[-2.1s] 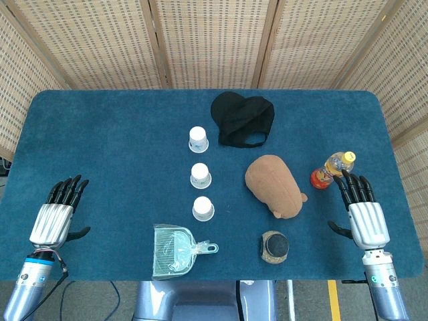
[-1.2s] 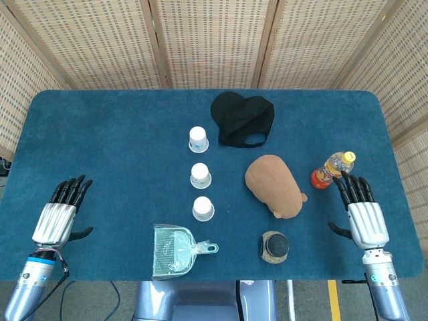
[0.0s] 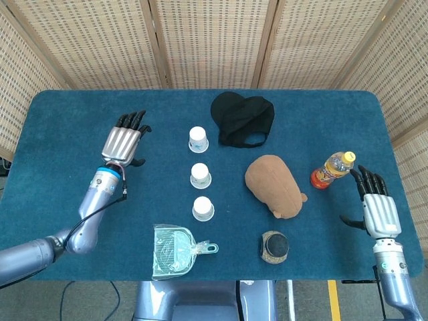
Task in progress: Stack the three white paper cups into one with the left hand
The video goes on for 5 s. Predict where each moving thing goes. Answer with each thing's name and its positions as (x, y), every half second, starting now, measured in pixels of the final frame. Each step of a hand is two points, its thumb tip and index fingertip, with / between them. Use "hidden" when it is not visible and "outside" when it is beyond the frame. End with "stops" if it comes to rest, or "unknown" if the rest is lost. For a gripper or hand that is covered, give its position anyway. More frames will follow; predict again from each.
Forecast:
white paper cup: (198, 139) (198, 139) (198, 139) (198, 139) (198, 139) (197, 141) (195, 142) (197, 140) (200, 138) (190, 147) (179, 162)
left robot hand: (144, 160)/(150, 130) (174, 152)/(180, 122) (191, 146)/(198, 119) (195, 145)/(202, 120) (196, 146)/(203, 124) (194, 146)/(202, 126) (190, 144)/(199, 125) (190, 143)/(198, 124) (189, 143)/(200, 121) (178, 152)/(191, 128) (165, 168)/(181, 144)
right robot hand: (340, 217)/(351, 170) (343, 215)/(355, 169) (345, 214)/(358, 168) (348, 213)/(362, 168) (350, 213)/(364, 168) (351, 212)/(367, 167) (351, 211)/(368, 167) (351, 212)/(366, 167) (349, 212)/(364, 167) (347, 213)/(361, 167) (346, 213)/(360, 167)

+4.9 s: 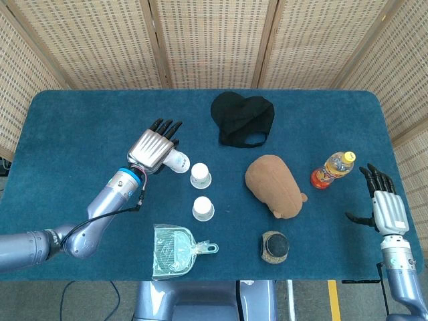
white paper cup: (176, 160) (191, 169) (198, 173) stops
white paper cup: (203, 209) (203, 209) (203, 209) (203, 209) (203, 209) (203, 209) (202, 208) (201, 194) (194, 170) (201, 177) (200, 177)
left robot hand: (163, 167)/(178, 142) (177, 175)/(193, 151) (187, 179)/(203, 153) (187, 186)/(206, 155) (182, 204)/(204, 177) (188, 212)/(211, 188) (190, 213)/(213, 191) (189, 201)/(211, 177) (185, 179)/(201, 152) (188, 177)/(203, 149) (187, 177)/(203, 149)

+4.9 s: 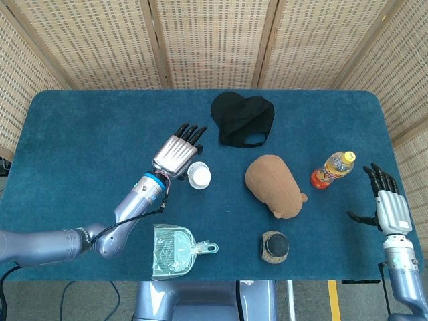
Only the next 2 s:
left robot hand: (187, 177)/(202, 148) (189, 177)/(207, 155) (189, 186)/(207, 169) (183, 180)/(196, 162) (175, 177)/(190, 153)

